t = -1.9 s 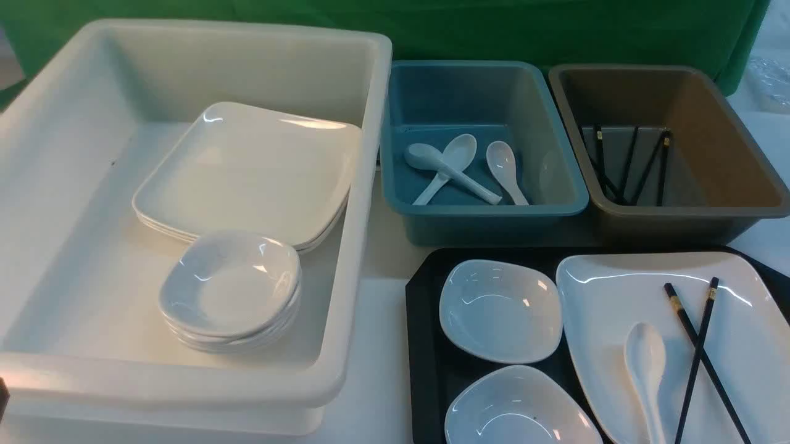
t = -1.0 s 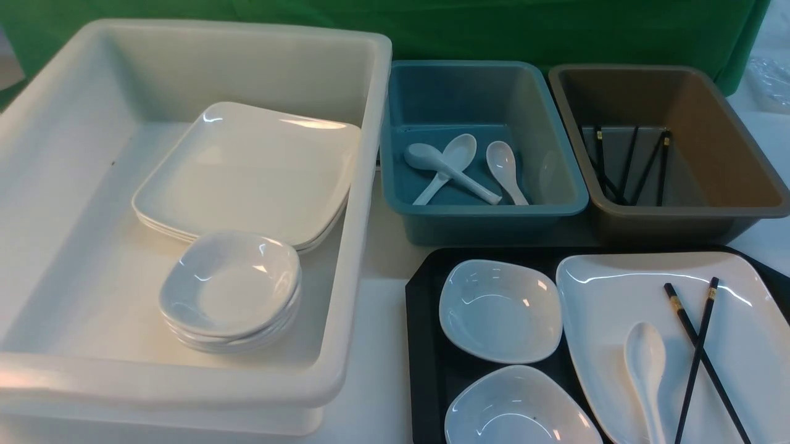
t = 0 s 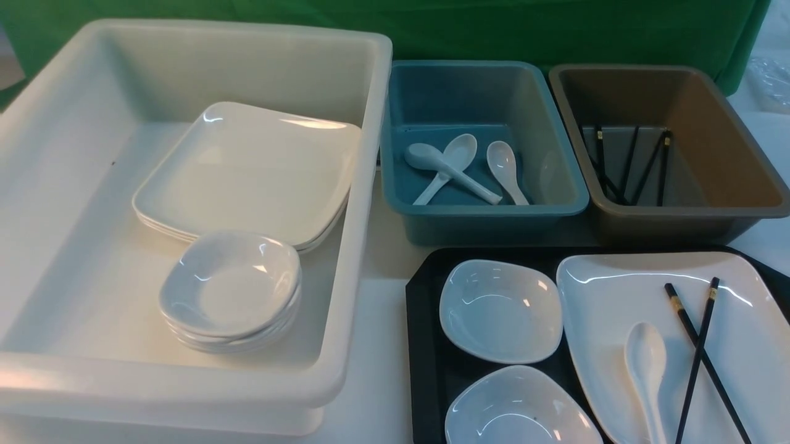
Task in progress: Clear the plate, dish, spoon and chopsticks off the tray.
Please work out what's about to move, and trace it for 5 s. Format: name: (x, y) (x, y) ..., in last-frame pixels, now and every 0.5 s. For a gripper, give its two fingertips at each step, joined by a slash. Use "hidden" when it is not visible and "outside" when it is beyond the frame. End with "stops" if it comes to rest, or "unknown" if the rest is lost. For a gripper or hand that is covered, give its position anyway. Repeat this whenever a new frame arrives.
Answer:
white soup spoon: (647, 376) (647, 376) (647, 376) (647, 376) (647, 376) (649, 386) (647, 330) (569, 128) (532, 107) (510, 138) (488, 170)
robot's left gripper: outside (88, 256)/(89, 256) (238, 281)/(238, 281) (368, 337)/(368, 337) (367, 325)/(367, 325) (366, 326)/(366, 326) (375, 309)/(375, 309) (428, 52)/(428, 52) (367, 54)/(367, 54) (370, 147)/(370, 147) (451, 287)/(452, 287)
robot's right gripper: outside outside outside (659, 340)/(700, 332) (618, 388)/(661, 377) (629, 395)/(648, 390) (628, 319)/(634, 318) (556, 37)/(562, 37) (498, 90)/(515, 90) (597, 132)/(603, 130) (696, 273)/(737, 272)

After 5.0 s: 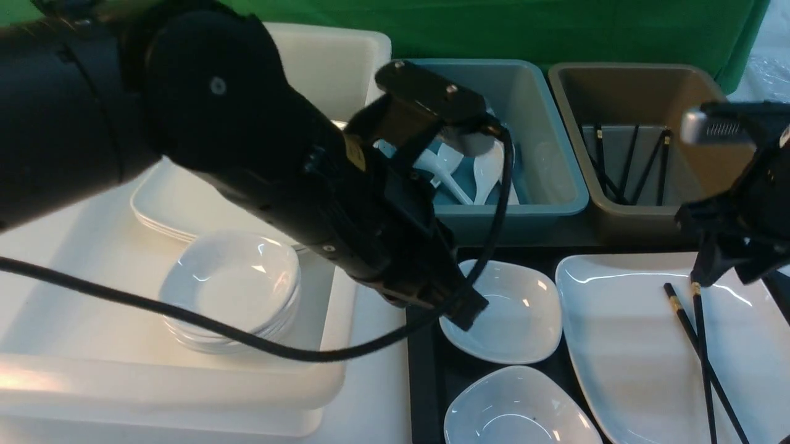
black chopstick with gold band: (705, 359) (705, 359) (703, 358) (702, 349) (707, 226) (691, 106) (652, 114) (630, 148) (618, 165) stops
black chopstick with gold band: (709, 365) (709, 365) (706, 366) (707, 358) (711, 236) (691, 115) (651, 122) (642, 152) (637, 168) stops
robot's left gripper: (451, 287)/(452, 287) (467, 309)/(467, 309) (502, 317)/(502, 317) (502, 316)/(503, 316) (517, 289)/(517, 289) (568, 49)/(568, 49) (564, 102)/(564, 103) (535, 237)/(535, 237) (488, 359)/(489, 359) (466, 348)/(493, 379) (469, 383)/(501, 416)
robot's right gripper: (696, 273)/(737, 272) (659, 335)/(713, 335) (681, 345)/(689, 345) (668, 321)/(676, 320) (674, 201)/(681, 201) (688, 19)/(695, 20) (649, 89)/(655, 91) (685, 86)/(692, 87) (757, 153)/(760, 152) outside outside

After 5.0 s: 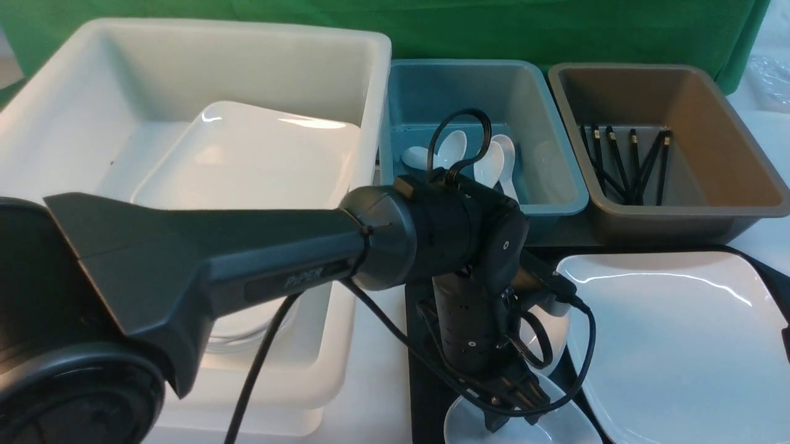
small white dish: (521, 419) (518, 421) (545, 343) (491, 289) (370, 286) (250, 283) (227, 280) (227, 280) (227, 280) hidden (227, 280)
small white dish: (505, 317) (502, 308) (501, 305) (501, 305) (501, 305) (501, 305) (501, 305) (501, 305) (501, 305) (491, 289) (479, 284)
robot's left gripper: (469, 383)/(501, 416) (477, 412)/(487, 422) (525, 312)/(528, 314) (301, 91)/(304, 92) (130, 227)/(132, 227) (175, 256)/(186, 258) (175, 143)/(212, 154) (524, 279)/(525, 281) (522, 323)/(540, 367) (505, 326)/(515, 344) (520, 293)/(522, 297)
robot's right gripper: outside outside (763, 338)/(764, 336) (703, 224)/(703, 222) (457, 268)/(458, 266) (414, 198)/(417, 195) (602, 187)/(605, 184) outside outside outside outside

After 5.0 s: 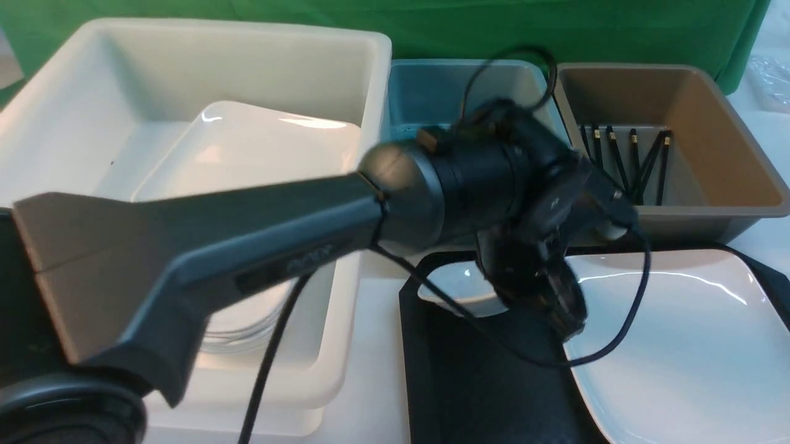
small white dish: (479, 284) (421, 142) (230, 164) (215, 255) (224, 275) (227, 276) (228, 276) hidden hidden hidden (228, 276)
large white square plate: (679, 352) (679, 352) (679, 352) (679, 352) (679, 352) (679, 352) (679, 352) (679, 352) (679, 352) (682, 354) (666, 337)
robot's left gripper: (520, 293)/(522, 297) (521, 128)/(525, 132) (238, 100)/(242, 102) (243, 236)/(248, 239) (258, 190)/(312, 211) (527, 160)/(528, 160) (557, 278)/(591, 292) (549, 260)/(600, 277) (552, 274)/(600, 288) (570, 279)/(587, 283) (584, 224)/(588, 226)
robot's right gripper: outside (755, 269)/(758, 268) (504, 198)/(506, 197) (443, 233)/(445, 231) (559, 198)/(562, 196) outside outside outside outside outside outside

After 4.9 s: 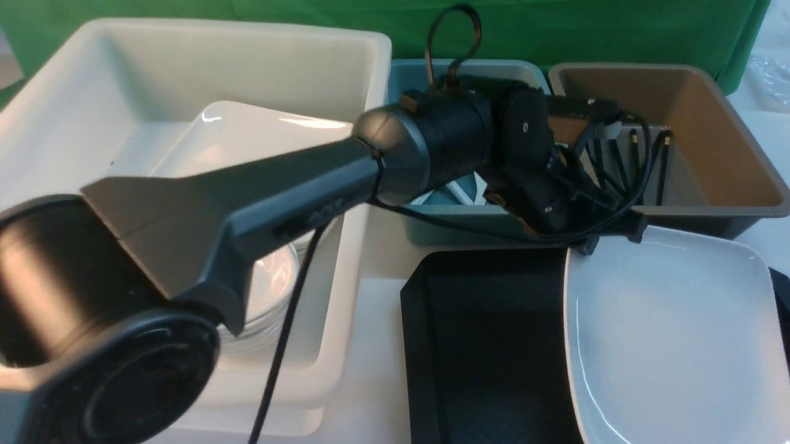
large white square plate: (678, 345) (617, 305) (473, 193) (329, 82) (212, 50) (195, 93) (220, 131) (232, 147) (241, 158) (249, 169) (249, 169)
robot's left gripper: (583, 241)/(590, 243) (580, 166)/(583, 168) (541, 89)/(545, 90) outside outside (42, 75)/(44, 73) (119, 127)/(120, 125) (140, 163)/(142, 160) (131, 185)/(164, 166) (99, 118)/(142, 101) (235, 87)/(236, 87)
robot's right gripper: outside outside outside (687, 62)/(690, 61) (490, 31)/(492, 30) (387, 63)/(390, 61) (367, 85)/(370, 84) (367, 88)/(370, 87) (372, 99)/(375, 98) (373, 102)/(376, 100) outside

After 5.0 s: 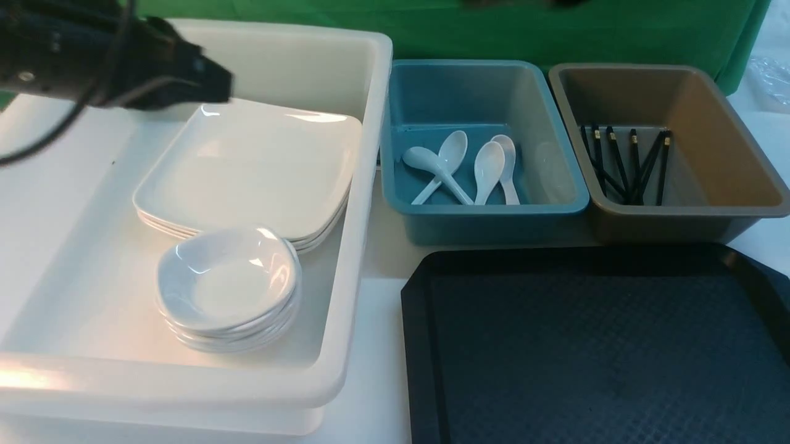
robot's left gripper: (235, 87)/(236, 87) (215, 191)/(215, 192) (113, 349)/(114, 349) (96, 322)/(96, 322) (83, 318)/(84, 319) outside (1, 389)/(2, 389) (8, 390)/(9, 390) stops

